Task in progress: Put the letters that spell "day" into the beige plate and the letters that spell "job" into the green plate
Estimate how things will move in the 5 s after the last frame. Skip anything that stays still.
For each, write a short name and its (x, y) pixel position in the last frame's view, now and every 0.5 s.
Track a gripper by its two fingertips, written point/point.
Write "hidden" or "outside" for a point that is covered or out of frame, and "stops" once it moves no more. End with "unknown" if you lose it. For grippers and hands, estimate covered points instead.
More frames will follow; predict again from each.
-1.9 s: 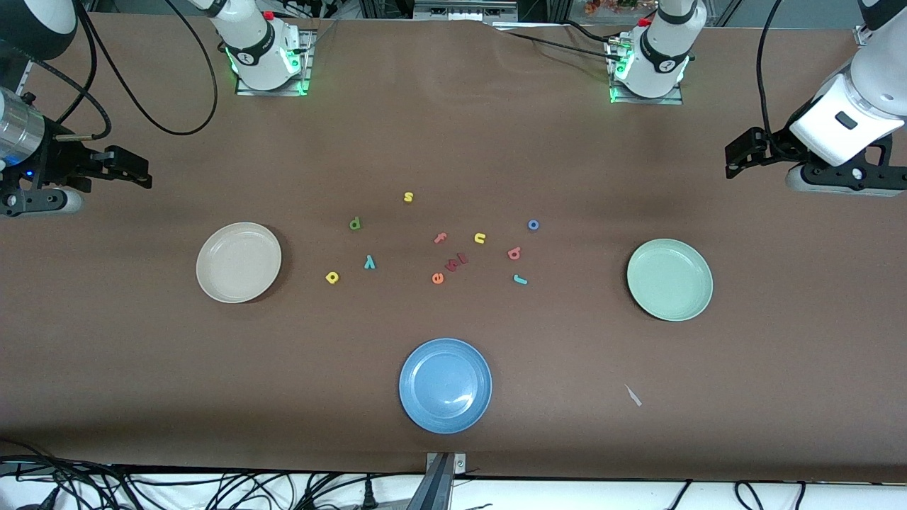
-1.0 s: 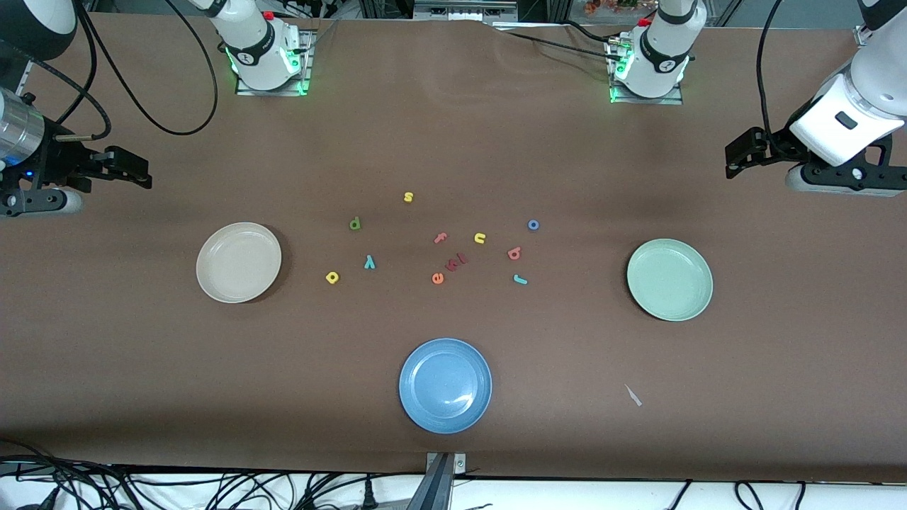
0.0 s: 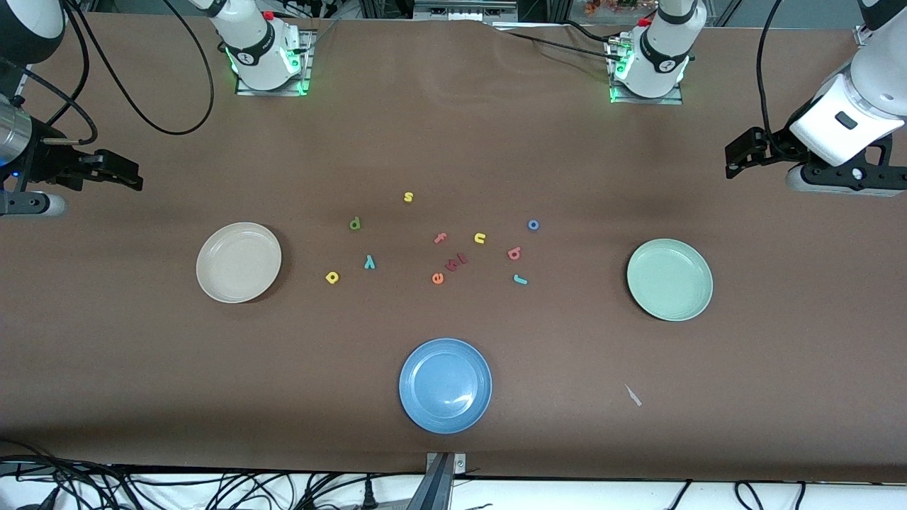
robot's left gripper: (729, 173)/(786, 177) (729, 173)/(786, 177) (729, 173)/(786, 177) (729, 173)/(786, 177) (729, 173)/(786, 177) (729, 173)/(786, 177) (729, 173)/(786, 177) (729, 173)/(786, 177) (728, 173)/(785, 177) (719, 171)/(777, 176) (700, 172)/(756, 179)
robot's right gripper: (85, 186)/(139, 186) (83, 186)/(137, 186) (82, 185)/(137, 185) (83, 185)/(137, 185) (86, 185)/(140, 185) (86, 186)/(141, 186) (88, 186)/(142, 186) (91, 186)/(145, 185) (91, 186)/(145, 185) (107, 195)/(159, 194) (206, 231)/(252, 228)

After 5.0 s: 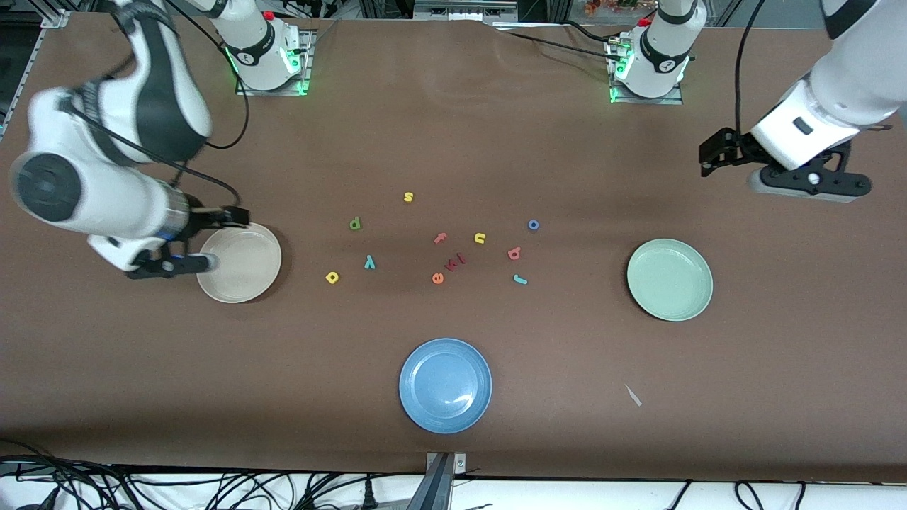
robot's left gripper: (703, 172)/(759, 178) (653, 182)/(704, 193) (605, 206)/(650, 220) (561, 220)/(605, 233) (525, 240)/(566, 250) (505, 249)/(542, 257) (502, 249)/(534, 255) (503, 250)/(533, 254) (499, 251)/(528, 254) (504, 250)/(523, 253) (508, 251)/(519, 253)
robot's right gripper: (198, 229)/(244, 225) (300, 252)/(340, 256) (342, 255)/(377, 261) (344, 260)/(378, 265) (356, 260)/(385, 262) (362, 263)/(383, 263) (364, 268)/(380, 268) (366, 268)/(379, 267) (364, 267)/(378, 266) (366, 266)/(376, 265) (354, 264)/(364, 263)

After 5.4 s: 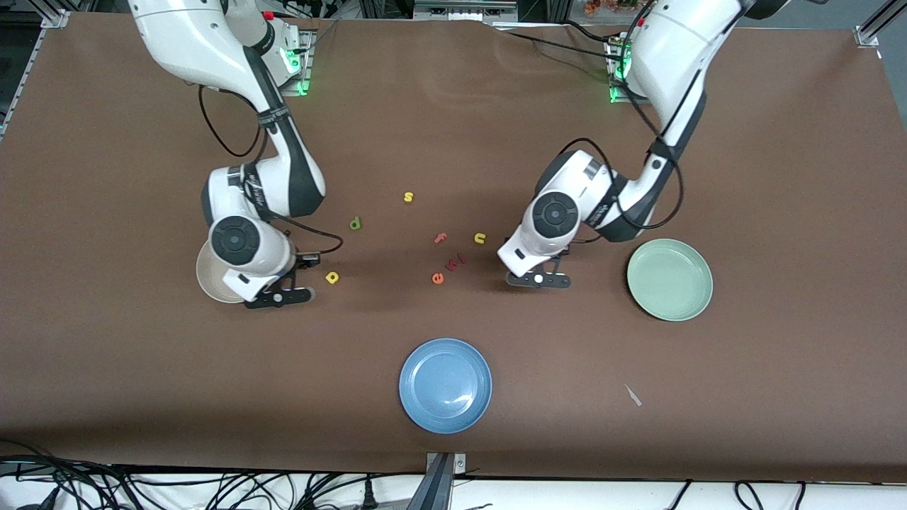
robot's left gripper: (526, 252)/(538, 253) (581, 262)/(593, 264) (650, 278)/(662, 280) (665, 260)/(676, 260) (663, 254)/(680, 255) (656, 259)/(693, 261) (595, 249)/(633, 247) (546, 235)/(583, 229) (515, 227)/(547, 221) stops
robot's right gripper: (291, 267)/(302, 265) (242, 259)/(253, 259) (227, 258)/(258, 259) (272, 262)/(310, 260) (308, 275)/(345, 266) (308, 282)/(342, 268) (315, 282)/(347, 267) (316, 282)/(342, 268) (322, 281)/(337, 273) stops

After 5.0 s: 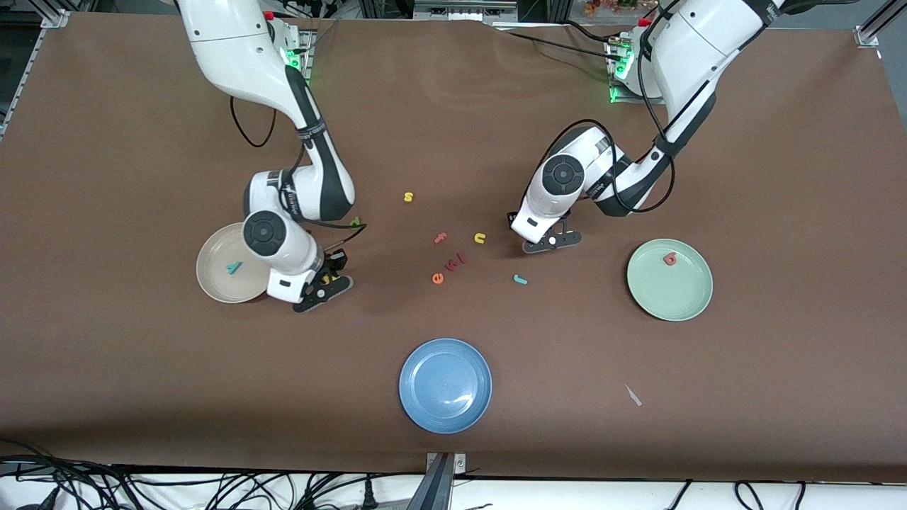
yellow letter a: (326, 279) (299, 277) (272, 275) (263, 275) stops
robot's left gripper: (519, 226)/(545, 221) (521, 225)/(542, 221) (527, 226)/(536, 224) (543, 227)/(553, 225) (589, 244)/(599, 243) (637, 256)/(648, 257) (638, 258)/(648, 259) (637, 262)/(649, 263) (633, 270)/(670, 271) (596, 266)/(637, 266) (545, 261)/(581, 246)
robot's right gripper: (324, 280)/(334, 274) (254, 272)/(265, 268) (238, 264)/(253, 260) (246, 263)/(283, 256) (295, 245)/(332, 241) (324, 232)/(360, 231) (335, 225)/(369, 222) (340, 221)/(365, 218) stops

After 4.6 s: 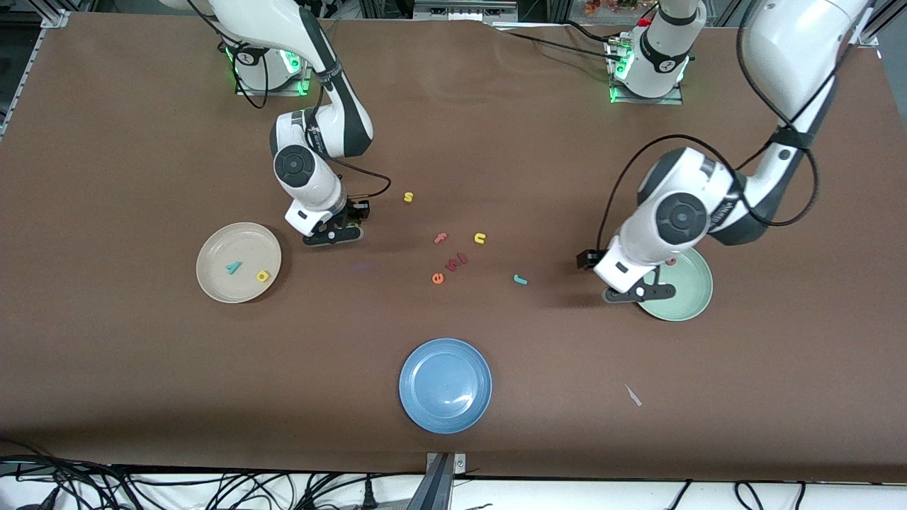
robot's left gripper: (588, 265)/(629, 263) (542, 262)/(577, 245) (527, 273)/(557, 249) (513, 274)/(536, 245) (520, 285)/(538, 257) (515, 284)/(527, 265) (514, 286)/(524, 270) (514, 281)/(520, 272) (521, 284)/(524, 280) (537, 287)/(540, 284) (589, 285)/(593, 282)
robot's right gripper: (341, 223)/(359, 221) (343, 224)/(359, 221) (345, 224)/(357, 222) (347, 225)/(357, 223) (319, 240)/(329, 239) (245, 253)/(255, 253) (227, 254)/(260, 254) (258, 249)/(296, 251) (258, 243)/(298, 244) (214, 234)/(256, 234) (126, 189)/(177, 190)

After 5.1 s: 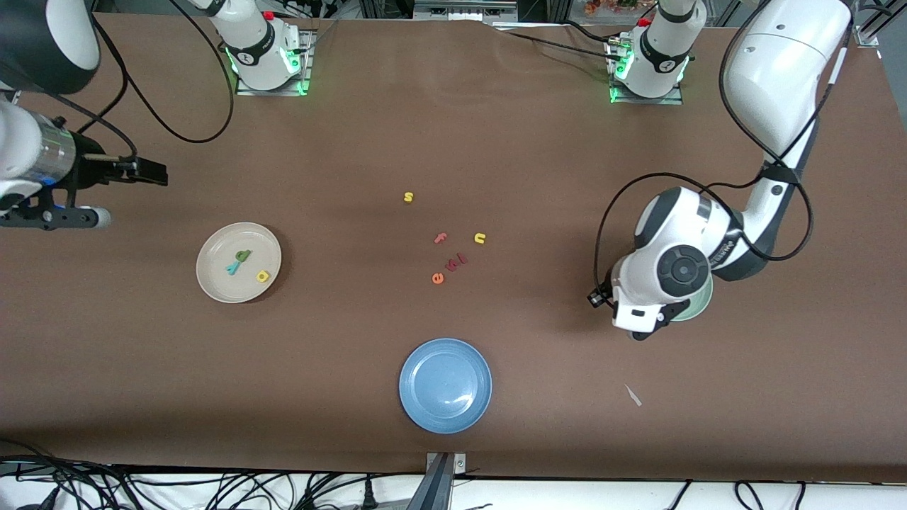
robot's left gripper: (600, 287)/(604, 284) (643, 283)/(648, 280) (669, 273)/(673, 271) (659, 271)/(663, 270) (654, 273)/(661, 271) (656, 280)/(689, 272) (680, 277)/(725, 278) (705, 249)/(760, 253) (745, 227)/(801, 224) (745, 194)/(801, 197) (754, 183)/(812, 189)

